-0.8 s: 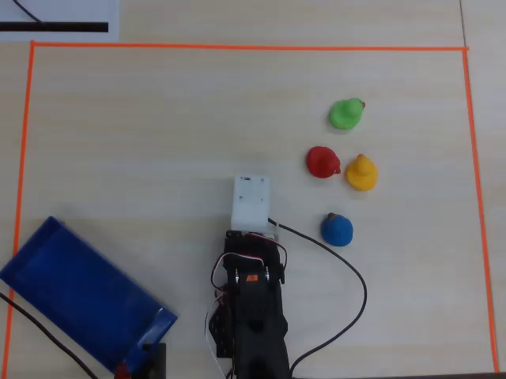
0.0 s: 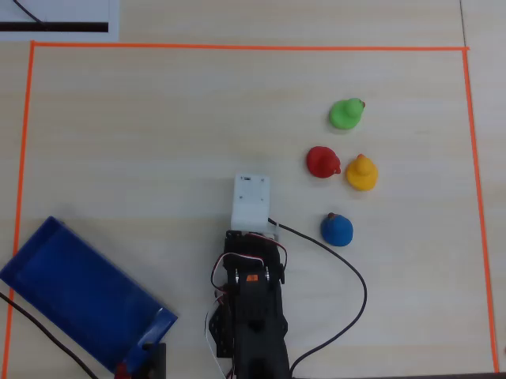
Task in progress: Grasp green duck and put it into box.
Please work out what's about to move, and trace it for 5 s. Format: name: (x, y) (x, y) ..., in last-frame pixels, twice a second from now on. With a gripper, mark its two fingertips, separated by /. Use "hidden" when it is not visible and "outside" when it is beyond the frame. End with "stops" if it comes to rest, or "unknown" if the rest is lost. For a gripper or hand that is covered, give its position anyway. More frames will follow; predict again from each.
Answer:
gripper: (247, 235)/(242, 235) (247, 235)/(242, 235) (247, 235)/(242, 235) (246, 236)/(243, 235) (287, 166)/(266, 160) (401, 73)/(371, 57) (384, 96)/(356, 82) (361, 110)/(337, 98) (361, 89)/(357, 85) (191, 151)/(184, 148) (107, 287)/(100, 288)

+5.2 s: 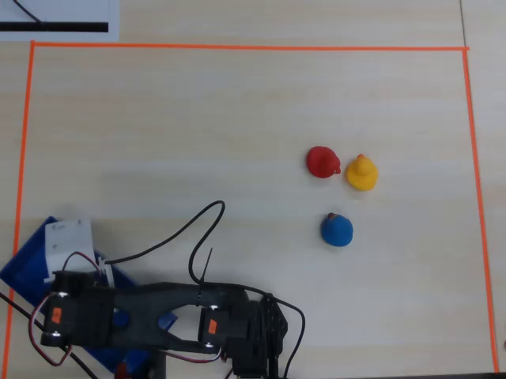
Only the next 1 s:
gripper: (99, 299)/(92, 300) (110, 260)/(63, 268) (207, 144)/(207, 144)

